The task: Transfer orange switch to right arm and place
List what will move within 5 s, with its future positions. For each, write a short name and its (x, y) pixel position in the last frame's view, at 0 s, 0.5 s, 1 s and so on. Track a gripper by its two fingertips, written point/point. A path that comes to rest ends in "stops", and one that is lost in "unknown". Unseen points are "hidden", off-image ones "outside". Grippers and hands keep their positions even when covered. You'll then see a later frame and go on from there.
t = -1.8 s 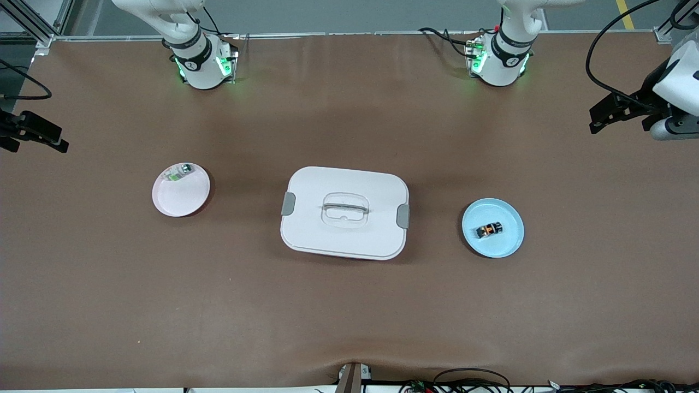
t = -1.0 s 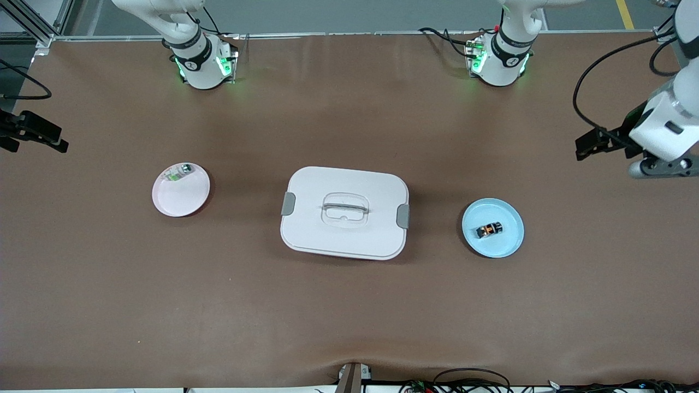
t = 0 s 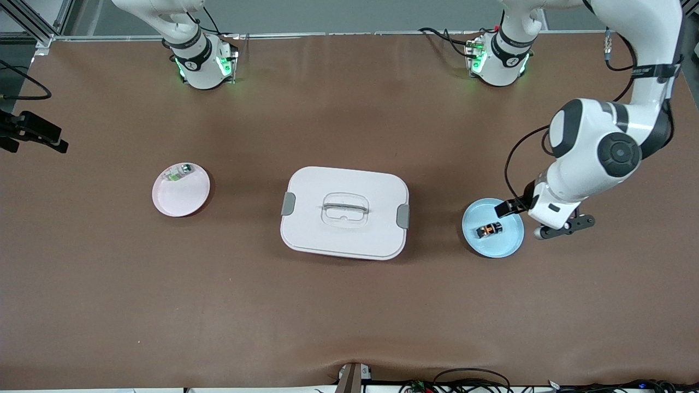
orange and black switch: (489, 229) (489, 229) (489, 229) (489, 229) (489, 229) (489, 229) (489, 229) (488, 229) (482, 225) (451, 221) (410, 206)
robot's left gripper: (501, 215)/(532, 206) (486, 222)/(514, 213) (477, 229)/(503, 221) (476, 229)/(502, 221) (476, 229)/(503, 222) (476, 231)/(502, 224) (476, 231)/(502, 224) (480, 232)/(500, 227) (477, 227)/(497, 219) (447, 225)/(466, 211) (406, 213)/(421, 194)
robot's right gripper: (19, 148)/(64, 149) (19, 148)/(64, 149) (19, 148)/(65, 149) (19, 148)/(65, 149) (19, 148)/(65, 149) (19, 148)/(65, 149) (19, 148)/(65, 149) (19, 148)/(65, 149) (20, 149)/(66, 150) (41, 154)/(88, 153) (106, 153)/(151, 151)

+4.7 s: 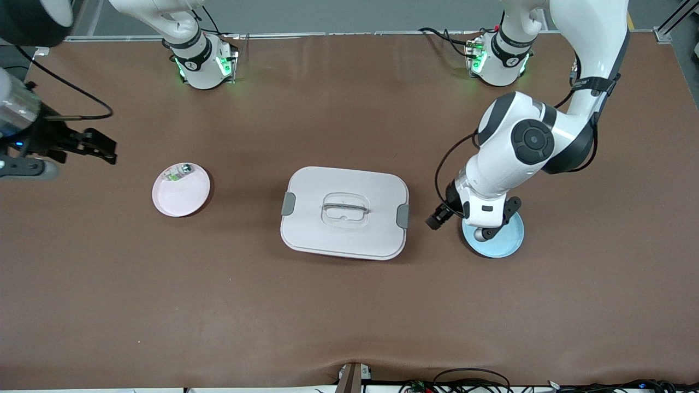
orange and black switch: (437, 219) (388, 195) (345, 159) (325, 146) (315, 141) (311, 141) (309, 140) (309, 139) (309, 139) (309, 139) (290, 144)
robot's left gripper: (431, 223)/(447, 206) (383, 200)/(396, 179) (336, 165)/(349, 143) (315, 153)/(327, 128) (308, 150)/(319, 125) (304, 148)/(316, 123) (303, 147)/(315, 122) (303, 147)/(315, 122) (304, 148)/(315, 123) (304, 148)/(315, 123) (315, 166)/(328, 132)
robot's right gripper: (65, 159)/(112, 160) (157, 142)/(200, 137) (223, 144)/(258, 142) (243, 137)/(268, 134) (278, 120)/(301, 116) (292, 119)/(315, 118) (303, 129)/(326, 130) (309, 130)/(333, 131) (318, 133)/(330, 133) stops

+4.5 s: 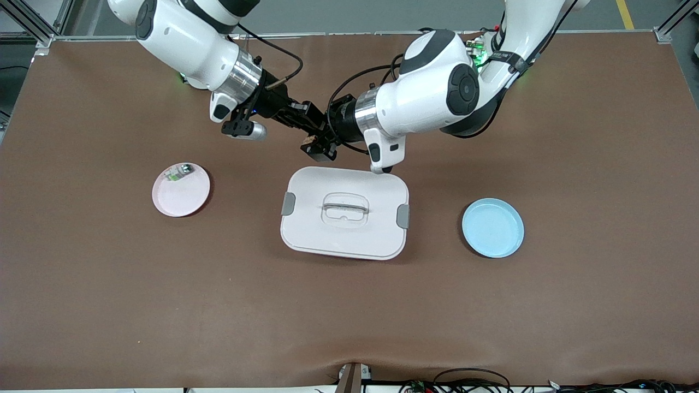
orange and black switch: (309, 139) (289, 144) (270, 150) (243, 157) (188, 170) (165, 180) (166, 184) (173, 188) (181, 194) stops
robot's left gripper: (304, 148)/(315, 123) (316, 168)/(330, 134) (371, 211)/(385, 180) (465, 240)/(491, 216) (551, 243)/(585, 225) (601, 218)/(643, 204) (623, 161)/(670, 151) (628, 116)/(678, 107) (623, 117)/(672, 109) (616, 122)/(665, 114) (617, 122)/(665, 114)
robot's right gripper: (318, 133)/(329, 133) (316, 134)/(327, 135) (298, 136)/(311, 135) (233, 150)/(248, 143) (171, 171)/(182, 158) (148, 185)/(155, 171) (151, 188)/(157, 176) (161, 192)/(165, 180) (172, 198)/(174, 187) stops

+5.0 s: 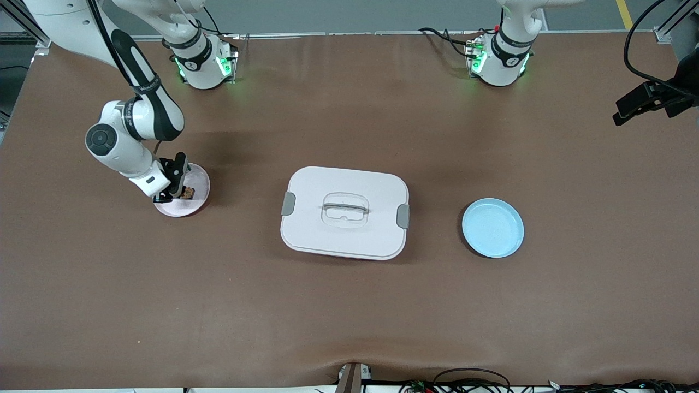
robot's right gripper: (175, 196)/(177, 185) (169, 206)/(176, 181) (163, 216)/(170, 189) (146, 221)/(161, 195) (140, 214)/(167, 199) (131, 209)/(162, 206) (126, 201)/(157, 203) (119, 202)/(150, 204) (93, 197)/(128, 201) (64, 175)/(102, 179) (38, 143)/(80, 147)

